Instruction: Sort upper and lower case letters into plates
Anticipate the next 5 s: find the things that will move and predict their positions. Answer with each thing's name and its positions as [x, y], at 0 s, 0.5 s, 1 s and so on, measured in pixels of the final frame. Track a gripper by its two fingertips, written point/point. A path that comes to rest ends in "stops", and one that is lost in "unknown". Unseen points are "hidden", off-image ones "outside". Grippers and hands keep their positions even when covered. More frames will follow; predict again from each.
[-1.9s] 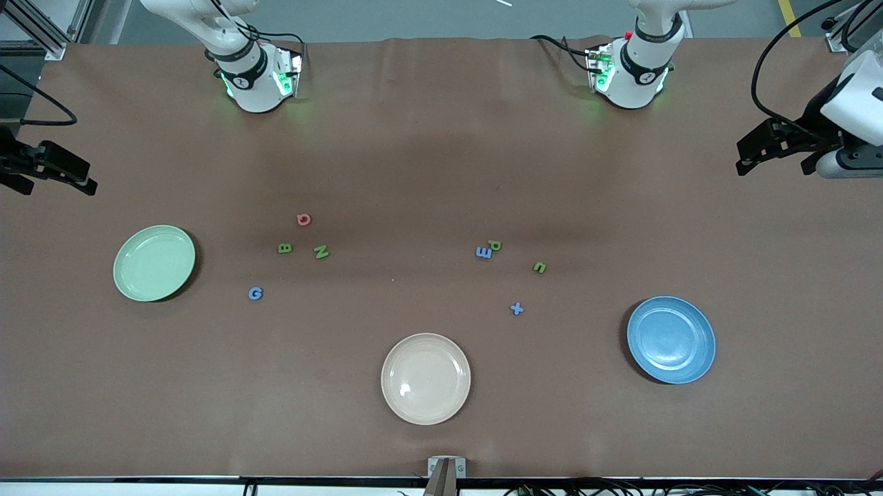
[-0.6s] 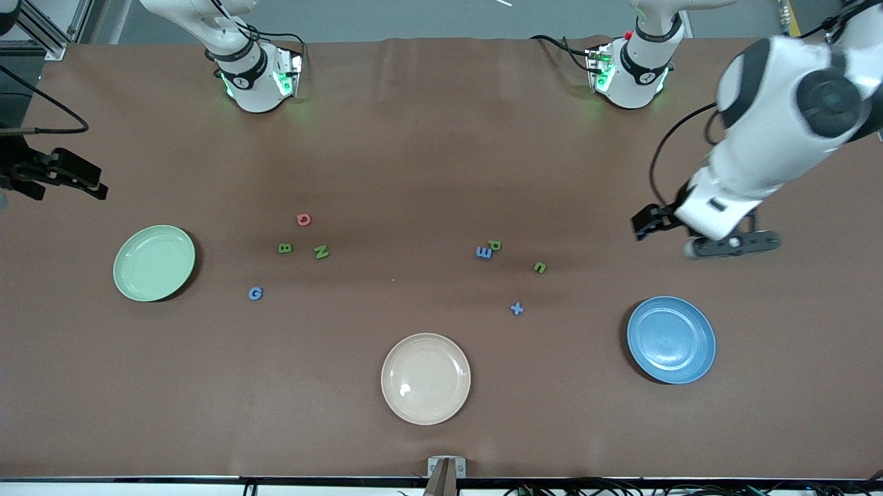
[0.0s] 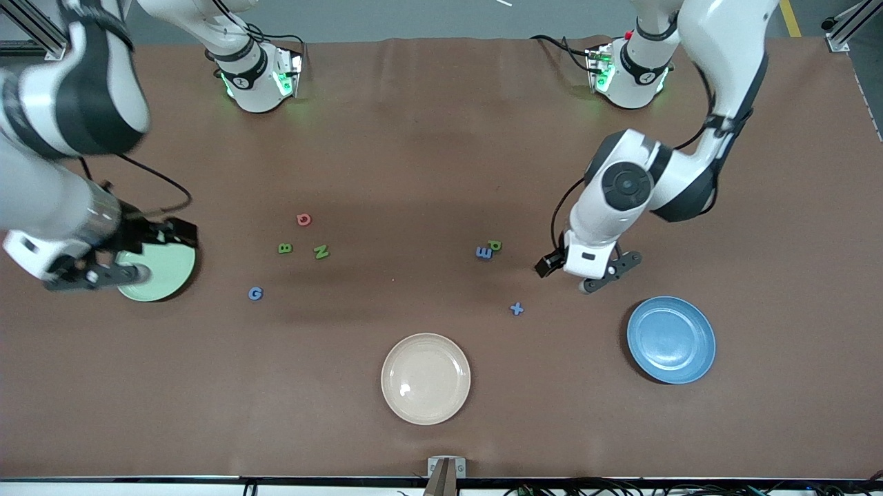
robot's left gripper: [545, 273]/[577, 253] [531, 284]/[550, 261] [531, 275]/[547, 254] [533, 272]/[543, 259] [560, 296]/[566, 289] [649, 329]/[657, 321] [672, 328]/[690, 314] [598, 329]/[624, 305] [530, 328]/[554, 304] [508, 324]/[527, 303] [514, 314]/[524, 303]
robot's right gripper: [146, 250]/[195, 244] [218, 291]/[256, 287] [233, 297]/[269, 294] [237, 296]/[271, 293] [242, 295]/[270, 293] [245, 295]/[268, 293] [253, 295]/[266, 294] [224, 279]/[237, 278] [107, 256]/[121, 253] [104, 258]/[118, 255] [126, 254]/[138, 251]

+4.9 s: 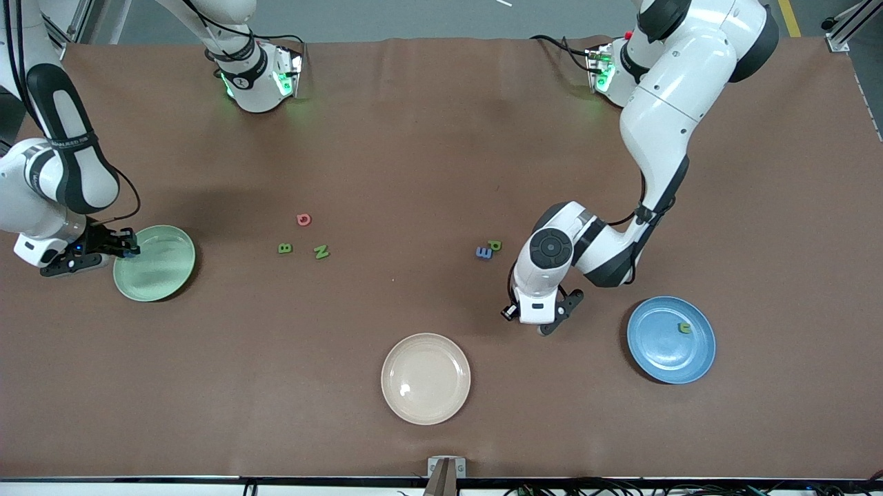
robot's left gripper: [512, 315]/[525, 302] [524, 317]/[531, 310] [597, 324]/[604, 317] [658, 320]/[667, 314] [633, 323]/[661, 304] [538, 293]/[567, 271] [496, 268]/[521, 245] [500, 259]/[515, 235] [497, 257]/[507, 234] stops
robot's right gripper: [124, 254]/[137, 251] [137, 251]/[149, 248] [138, 252]/[155, 247] [131, 258]/[167, 250] [190, 254]/[228, 248] [232, 253]/[269, 249] [262, 254]/[296, 251] [271, 252]/[296, 249] [275, 250]/[292, 248] [276, 249]/[289, 247] [208, 241]/[222, 239]

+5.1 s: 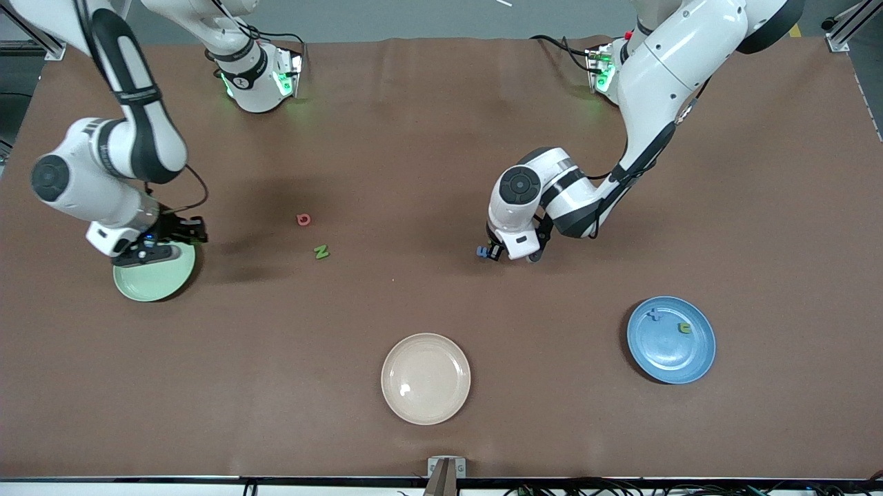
robot's left gripper: [494, 254]/[502, 235] [497, 256]/[505, 238] [496, 256]/[504, 238] [495, 254]/[501, 239] [495, 255]/[499, 246] [540, 289]/[546, 280] [642, 316]/[650, 308] [670, 324]/[683, 314] [628, 327]/[656, 305] [526, 296]/[549, 273] [484, 278]/[497, 254]
robot's right gripper: [191, 241]/[204, 239] [156, 250]/[169, 246] [166, 257]/[178, 252] [166, 257]/[178, 253] [154, 263]/[184, 253] [162, 246]/[198, 238] [237, 229]/[273, 232] [267, 224]/[300, 232] [283, 223]/[314, 232] [291, 220]/[321, 229] [294, 220]/[319, 227]

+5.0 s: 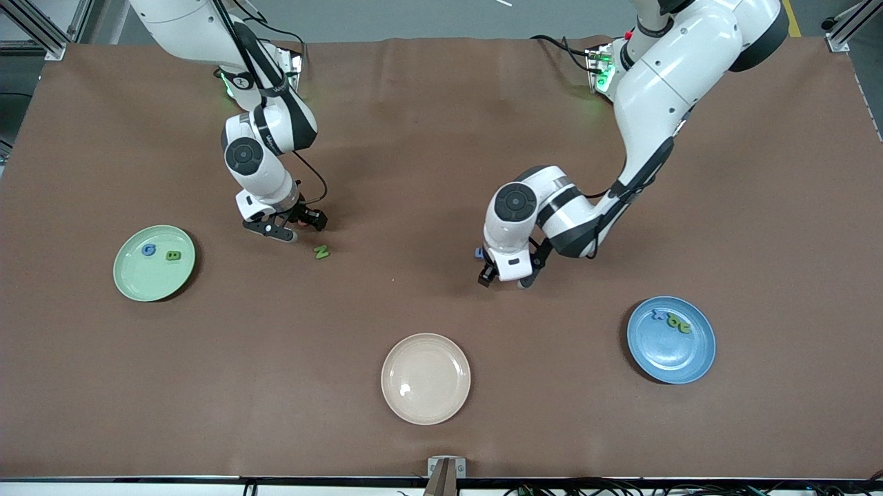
blue letter m: [483, 252] hidden hidden hidden [664, 333] stops
robot's left gripper: [487, 279]/[501, 256] [474, 266]/[483, 246] [479, 266]/[484, 257] [549, 310]/[555, 301] [641, 332]/[649, 324] [672, 342]/[697, 325] [708, 325]/[755, 312] [740, 266]/[796, 259] [755, 210]/[815, 204] [763, 171]/[825, 165] [759, 159]/[818, 154]
robot's right gripper: [293, 220]/[320, 227] [297, 222]/[316, 227] [301, 224]/[313, 227] [302, 223]/[313, 226] [276, 225]/[288, 228] [153, 246]/[167, 246] [129, 264]/[143, 262] [138, 276]/[152, 274] [144, 277]/[158, 275] [112, 267]/[151, 261] [189, 250]/[229, 247]

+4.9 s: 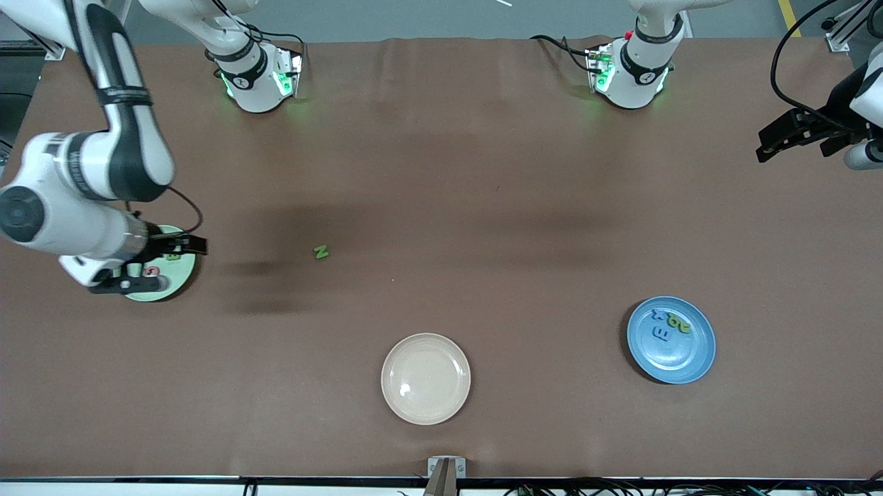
green letter N: [322, 252] [322, 252] [322, 252] [322, 252] hidden hidden hidden hidden hidden [170, 282] [170, 282]
robot's left gripper: [760, 159]/[819, 153] [757, 160]/[815, 155] [756, 160]/[815, 155] [756, 160]/[815, 155] [756, 160]/[815, 155] [757, 160]/[815, 156] [756, 162]/[815, 157] [757, 164]/[816, 159] [755, 167]/[814, 162] [753, 169]/[811, 165] [749, 170]/[807, 166]
robot's right gripper: [163, 253]/[202, 251] [256, 241]/[296, 236] [299, 251]/[335, 242] [306, 256]/[340, 247] [310, 257]/[336, 250] [314, 257]/[327, 254] [301, 254]/[314, 251] [186, 271]/[200, 266] [157, 287]/[170, 282] [161, 289]/[176, 283] [136, 274]/[172, 263]

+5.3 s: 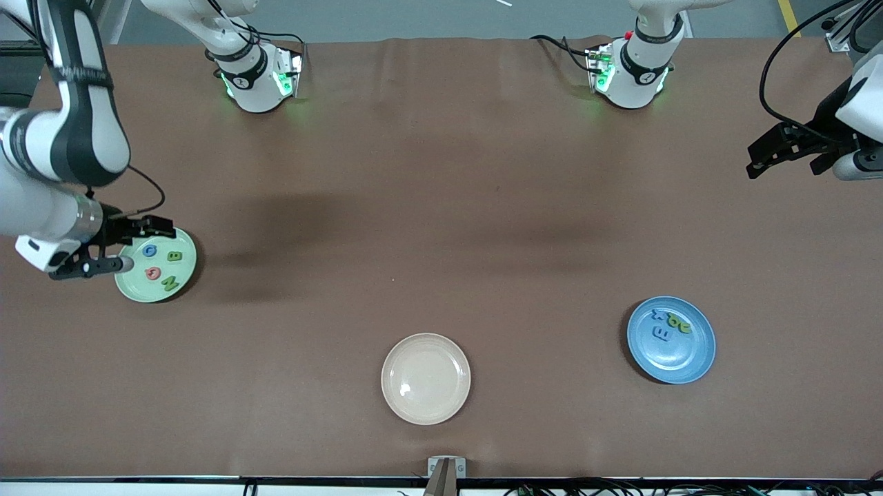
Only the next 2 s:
robot's right gripper: [134, 240]/[174, 234] [139, 196]/[184, 194] [79, 172]/[132, 169] [44, 177]/[103, 175] [36, 186]/[95, 185]

